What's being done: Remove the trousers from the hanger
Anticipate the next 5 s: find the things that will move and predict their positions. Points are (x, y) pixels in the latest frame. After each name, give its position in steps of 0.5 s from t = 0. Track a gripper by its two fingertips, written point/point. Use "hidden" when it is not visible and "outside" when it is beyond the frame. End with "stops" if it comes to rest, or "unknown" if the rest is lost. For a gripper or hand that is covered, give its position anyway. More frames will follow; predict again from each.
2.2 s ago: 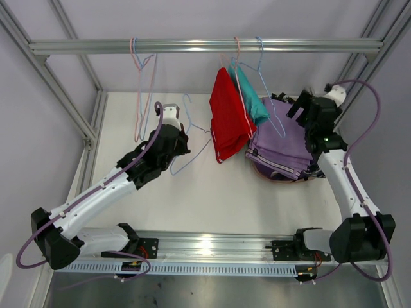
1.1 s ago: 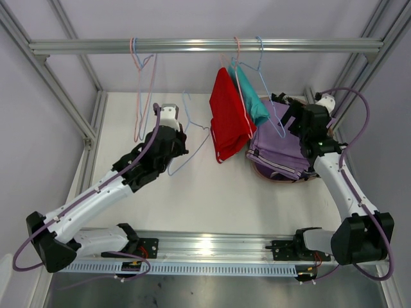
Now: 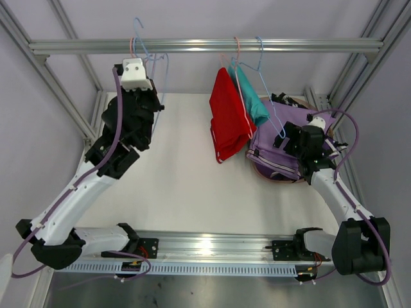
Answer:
blue wire hanger: (153, 82) (151, 85) (148, 88) (150, 89) (153, 89) (148, 89) (154, 89) (153, 89) (146, 89) stops
robot's left gripper: (150, 81)/(150, 81) (155, 81)/(155, 81) (151, 92)/(151, 92) (146, 96)/(146, 96) (143, 107)/(149, 106) (168, 102)/(177, 103) (222, 107)/(233, 109) (241, 96)/(251, 97) (249, 95)/(256, 94) (255, 96)/(258, 95) (255, 97)/(255, 97)

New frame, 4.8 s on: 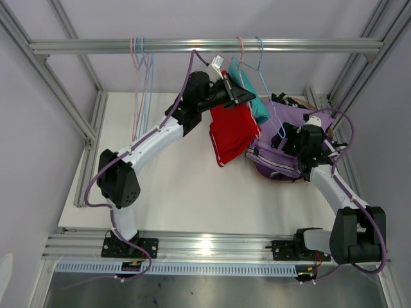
pink wire hanger: (241, 88) (239, 89) (235, 78) (219, 93) (196, 125) (193, 129) (176, 126) (170, 128) stops
red trousers: (232, 120) (229, 122) (230, 109) (218, 120) (200, 151) (201, 158) (189, 153) (184, 153) (184, 153) (182, 151) (180, 150)
robot's left gripper: (255, 97)/(255, 97) (252, 97)/(252, 97) (252, 86)/(252, 86) (229, 104)/(229, 104) (201, 131)/(201, 131) (194, 133)/(194, 133) (175, 127)/(175, 127) (168, 131)/(168, 131) stops
robot's right gripper: (272, 139)/(291, 146) (272, 139)/(291, 146) (272, 139)/(291, 146) (271, 140)/(291, 146) (267, 143)/(288, 147) (255, 141)/(281, 137) (213, 164)/(238, 150) (184, 172)/(206, 156) (175, 174)/(196, 158) (177, 155)/(200, 144) (175, 157)/(196, 146)

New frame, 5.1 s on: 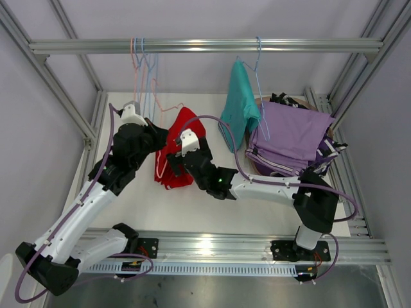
blue wire hanger: (150, 89) (150, 89) (151, 89) (149, 89) (148, 89) (153, 89) (154, 89) (157, 88) (160, 87) (164, 86) (166, 86)
pink wire hanger: (168, 128) (168, 127) (168, 127) (167, 123) (167, 117) (173, 122) (175, 125) (178, 126) (182, 128) (186, 129) (188, 131)
red trousers: (179, 150) (179, 148) (180, 147) (184, 142) (190, 131) (207, 119) (229, 123) (264, 135) (303, 148) (326, 156) (341, 161)
blue wire hanger: (254, 89) (254, 89) (254, 89) (254, 89) (254, 89) (254, 89) (254, 89) (258, 87) (263, 84) (261, 85) (260, 86)
robot's left gripper: (166, 131)/(166, 131) (166, 130)/(166, 130) (167, 130)/(167, 130) (167, 128)/(167, 128) (169, 127)/(169, 127) (171, 128)/(171, 128) (173, 129)/(173, 129) (175, 130)/(175, 130) (179, 133)/(179, 133) (182, 135)/(182, 135) (183, 136)/(183, 136)
robot's right gripper: (175, 159)/(196, 148) (177, 153)/(195, 145) (183, 147)/(183, 147) (186, 137)/(186, 137) (196, 111)/(197, 111) (218, 94)/(219, 94) (248, 99)/(249, 99) (294, 115)/(294, 115) (341, 124)/(342, 124) (369, 136)/(370, 136) (375, 141)/(375, 141)

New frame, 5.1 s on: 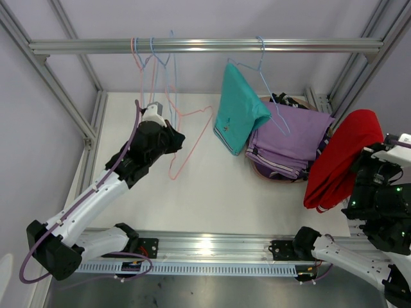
blue wire hanger: (166, 86) (167, 86) (168, 86) (169, 86) (169, 87) (170, 87) (170, 87) (170, 87) (176, 87) (194, 87) (182, 88)
pink wire hanger: (188, 131) (186, 131) (187, 131) (186, 130) (187, 129) (187, 129) (187, 129) (187, 129) (188, 129) (190, 131) (179, 130)
red trousers: (344, 162) (314, 163) (312, 147) (310, 136) (300, 134) (296, 131) (296, 135) stops
robot's left gripper: (184, 137)/(184, 137) (182, 136)/(182, 136) (182, 136)/(182, 136) (182, 135)/(182, 135) (182, 134)/(182, 134) (182, 134)/(182, 134) (182, 134)/(182, 134) (182, 134)/(182, 134) (183, 135)/(183, 135) (185, 135)/(185, 135) (175, 136)/(175, 136)
robot's right gripper: (373, 141)/(374, 141) (334, 131)/(335, 132) (319, 111)/(319, 111) (305, 101)/(305, 101) (280, 100)/(293, 104) (281, 93)/(301, 101) (291, 80)/(312, 89) (282, 115)/(301, 123) (286, 109)/(306, 118) (284, 126)/(303, 135) (279, 129)/(298, 137)

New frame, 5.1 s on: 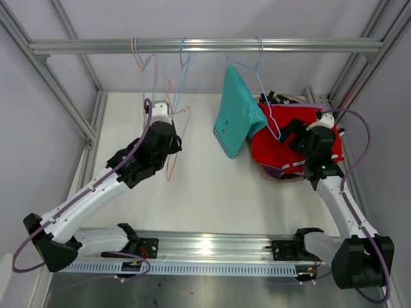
blue wire hanger: (180, 88) (178, 87) (179, 87) (188, 89) (191, 89) (190, 89) (188, 89) (182, 89) (161, 89) (152, 89) (152, 89)
pink wire hanger: (177, 130) (170, 123) (171, 112) (190, 97) (206, 84) (202, 80) (199, 84) (189, 89) (166, 90) (157, 90) (158, 90)
robot's left gripper: (174, 134)/(174, 134) (166, 128)/(166, 128) (163, 120)/(163, 120) (185, 105)/(185, 105) (204, 91)/(204, 91) (199, 85)/(199, 85) (201, 88)/(201, 88) (192, 97)/(192, 97) (168, 97)/(168, 97) (160, 97)/(160, 97) (158, 105)/(162, 104)

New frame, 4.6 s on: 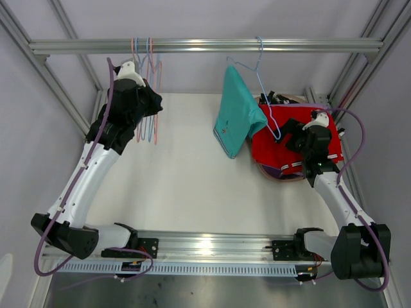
robot's left gripper: (160, 98)/(160, 98) (156, 106)/(161, 104) (184, 105)/(192, 105) (239, 98)/(253, 99) (264, 89)/(277, 88) (265, 90)/(279, 89) (253, 98)/(268, 98) (260, 92)/(273, 90) (276, 90)/(280, 88) (274, 92)/(275, 91) (272, 87)/(273, 86)
robot's right gripper: (275, 131)/(293, 138) (274, 132)/(293, 138) (274, 132)/(292, 138) (273, 133)/(291, 139) (271, 133)/(289, 139) (270, 134)/(288, 140) stops

